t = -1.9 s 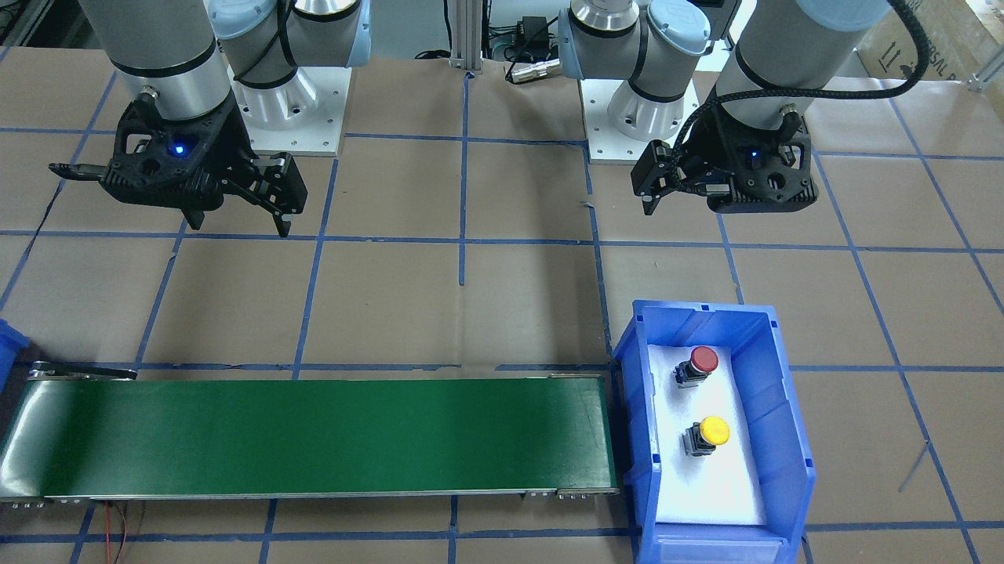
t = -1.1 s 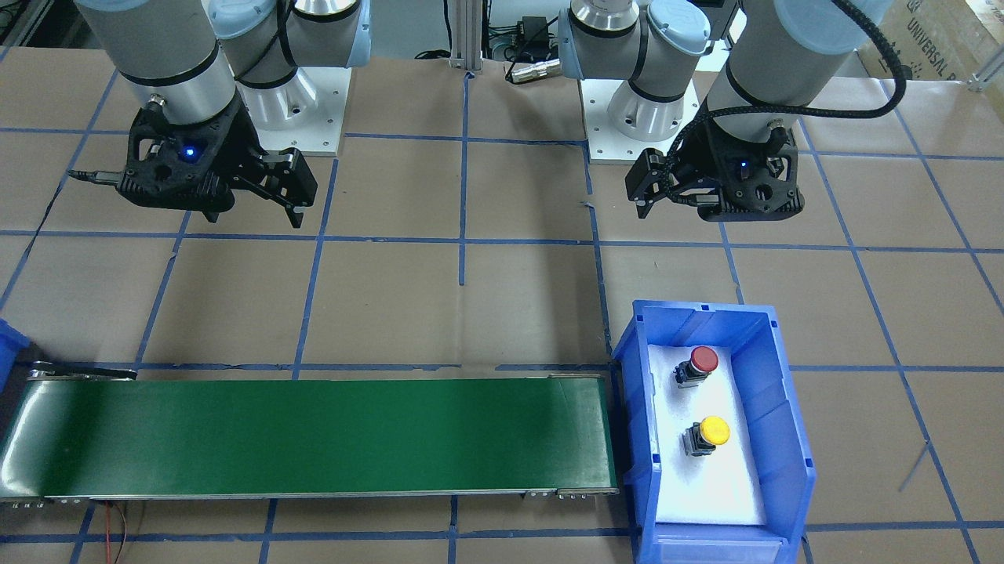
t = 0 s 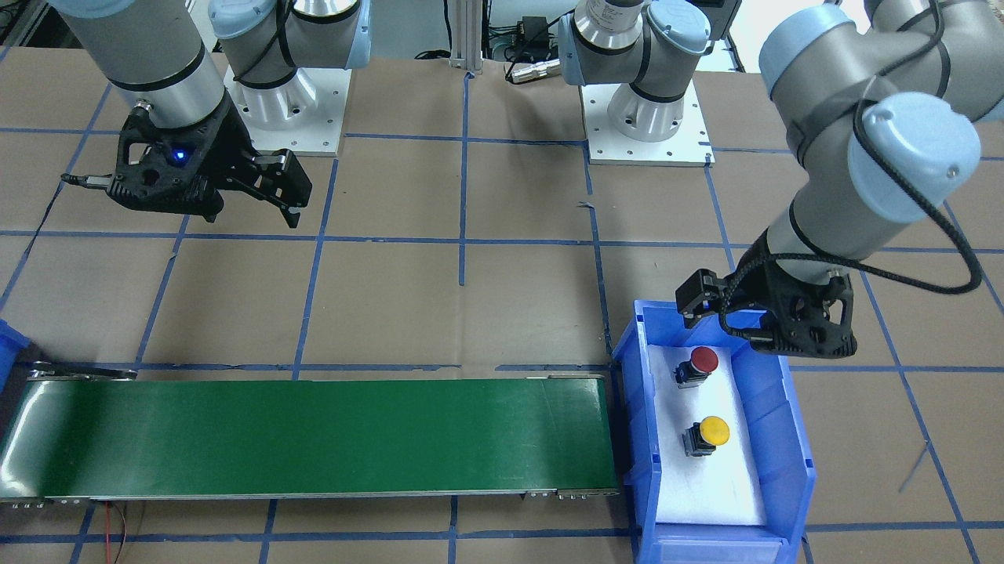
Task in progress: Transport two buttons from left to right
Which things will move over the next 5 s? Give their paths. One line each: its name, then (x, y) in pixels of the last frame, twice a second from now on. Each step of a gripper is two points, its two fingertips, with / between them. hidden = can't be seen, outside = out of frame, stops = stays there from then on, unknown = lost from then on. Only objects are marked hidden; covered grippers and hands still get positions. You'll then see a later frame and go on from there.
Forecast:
red push button: (696, 367) (696, 367) (696, 367) (696, 367) (701, 368) (689, 371) (674, 374) (650, 384) (612, 409) (576, 431) (565, 430)
robot's left gripper: (759, 353)/(691, 348) (740, 377)/(678, 372) (732, 365)/(673, 364) (724, 361)/(669, 361) (712, 365)/(686, 366) (732, 368)/(705, 368) (739, 366)/(708, 366) (646, 378)/(616, 379) (593, 420)/(563, 418) (589, 425)/(561, 422) (621, 416)/(555, 409)

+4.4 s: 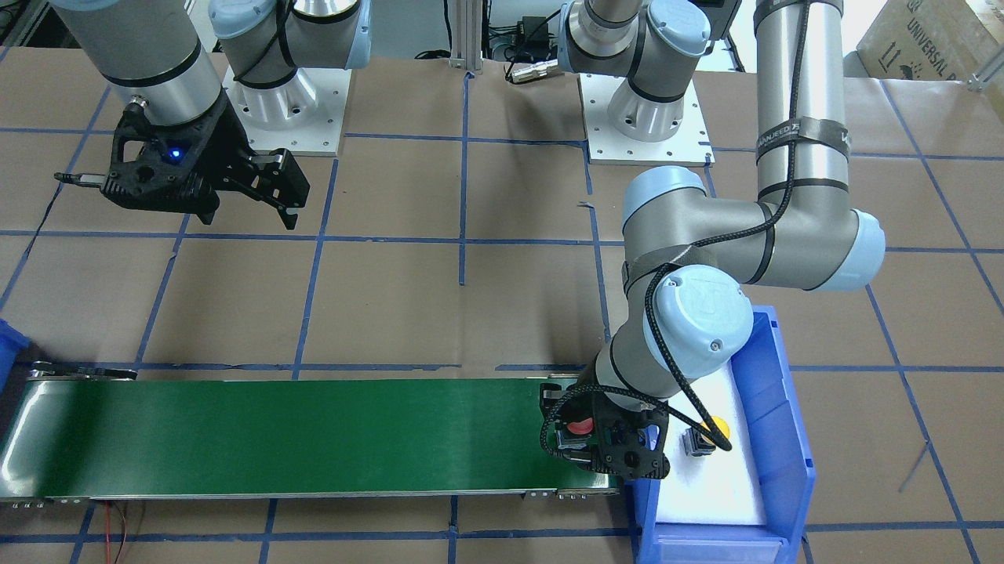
red push button: (577, 431) (566, 430) (555, 430) (544, 429) (537, 429) (529, 429) (518, 429) (506, 430) (495, 430) (485, 431) (476, 431)
yellow push button: (706, 436) (706, 436) (706, 436) (706, 436) (706, 436) (706, 436) (715, 431) (706, 421) (643, 412) (596, 412) (580, 425)
robot's left gripper: (589, 425)/(561, 422) (614, 418)/(552, 411) (703, 414)/(630, 409) (769, 426)/(703, 431) (747, 425)/(689, 434) (733, 429)/(686, 437) (731, 432)/(706, 435) (744, 398)/(717, 400) (672, 381)/(644, 382) (598, 413)/(570, 414) (592, 423)/(565, 423)

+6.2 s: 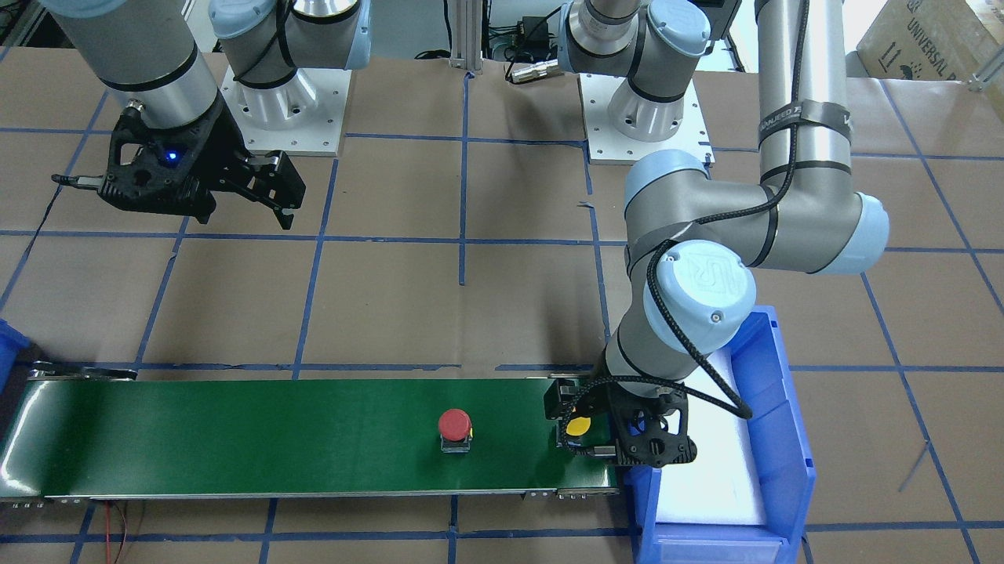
red push button: (455, 431) (443, 431) (431, 431) (421, 431) (411, 431) (400, 431) (390, 431) (380, 431) (370, 431) (362, 431) (353, 432)
yellow push button: (576, 429) (562, 427) (549, 426) (539, 426) (528, 426) (518, 426) (509, 426) (498, 427) (488, 428) (479, 428) (471, 428)
robot's left gripper: (647, 400)/(577, 402) (705, 284)/(630, 289) (733, 211)/(659, 217) (739, 222)/(664, 226) (741, 223)/(666, 226) (736, 218)/(662, 221) stops
robot's right gripper: (284, 222)/(210, 217) (279, 223)/(205, 216) (277, 223)/(203, 217) (280, 223)/(205, 217) (278, 223)/(203, 217) (279, 223)/(204, 217) (276, 225)/(201, 218) (276, 225)/(201, 219) (273, 225)/(197, 218) stops

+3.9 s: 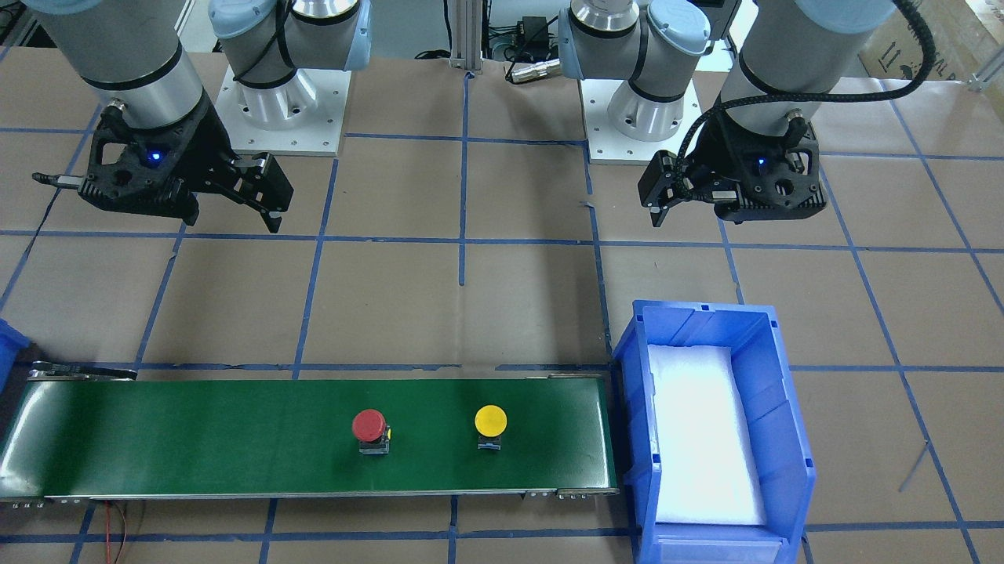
red push button: (372, 431) (364, 431) (355, 432) (347, 432) (331, 432) (321, 432) (312, 432) (302, 432) (290, 432) (279, 432) (268, 432)
yellow push button: (489, 428) (481, 428) (473, 428) (465, 428) (451, 428) (441, 428) (433, 428) (423, 428) (410, 428) (399, 428) (389, 429)
robot's right gripper: (274, 225)/(199, 218) (268, 222)/(190, 215) (268, 221)/(190, 214) (273, 220)/(196, 214) (273, 222)/(197, 215) (274, 230)/(198, 225) (278, 246)/(202, 246) (271, 259)/(194, 263) (205, 302)/(119, 317) (122, 323)/(34, 354) (97, 355)/(21, 400)

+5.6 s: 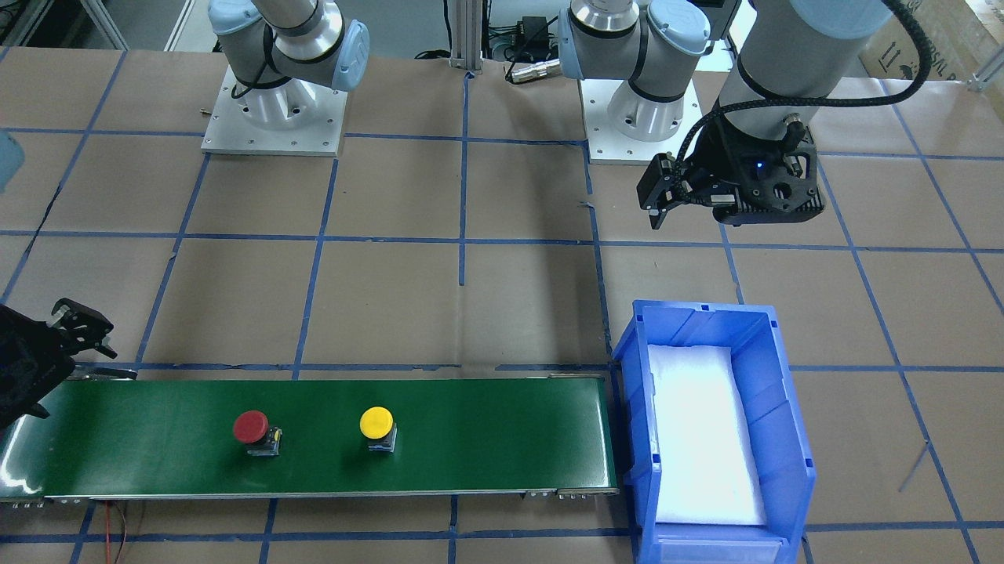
red push button: (257, 432) (247, 433) (236, 434) (223, 434) (211, 434) (200, 434) (190, 434) (179, 434) (167, 434) (154, 434) (143, 435)
yellow push button: (378, 429) (369, 429) (358, 429) (346, 429) (333, 429) (324, 430) (314, 431) (303, 431) (291, 431) (278, 431) (267, 431)
robot's right gripper: (111, 354)/(50, 410) (100, 370)/(56, 434) (94, 381)/(67, 448) (99, 385)/(76, 451) (98, 396)/(75, 463) (110, 401)/(92, 467) (127, 398)/(109, 464) stops

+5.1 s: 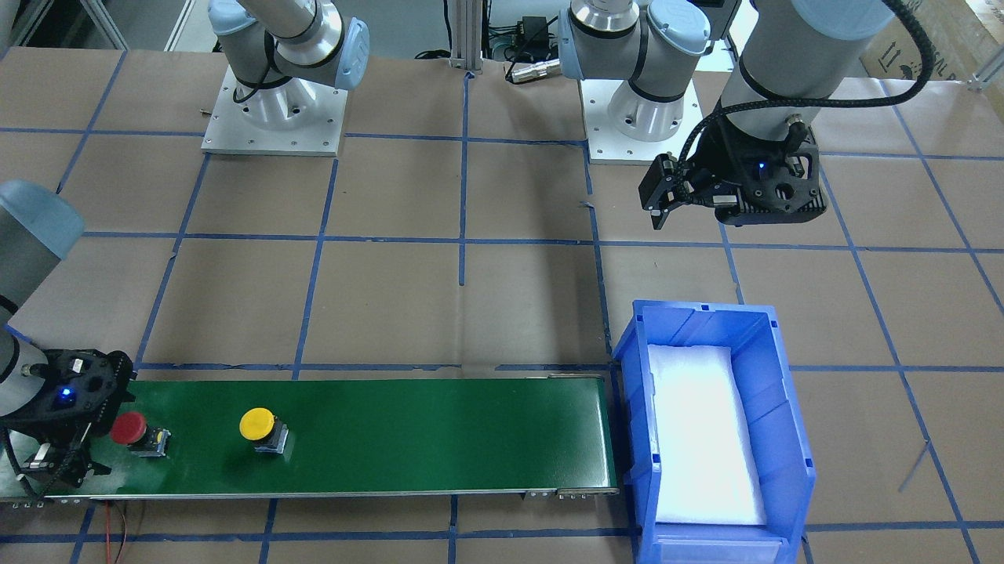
red push button: (140, 436) (129, 436) (119, 436) (109, 436) hidden hidden hidden hidden hidden hidden hidden
yellow push button: (264, 431) (253, 431) (244, 431) (234, 432) (222, 432) (210, 432) (200, 433) (190, 434) (180, 434) (169, 433) (158, 432)
robot's right gripper: (130, 401)/(106, 467) (130, 401)/(106, 467) (131, 402)/(107, 467) (131, 408)/(112, 462) (103, 425)/(92, 452) outside outside outside outside outside (33, 380)/(3, 450)

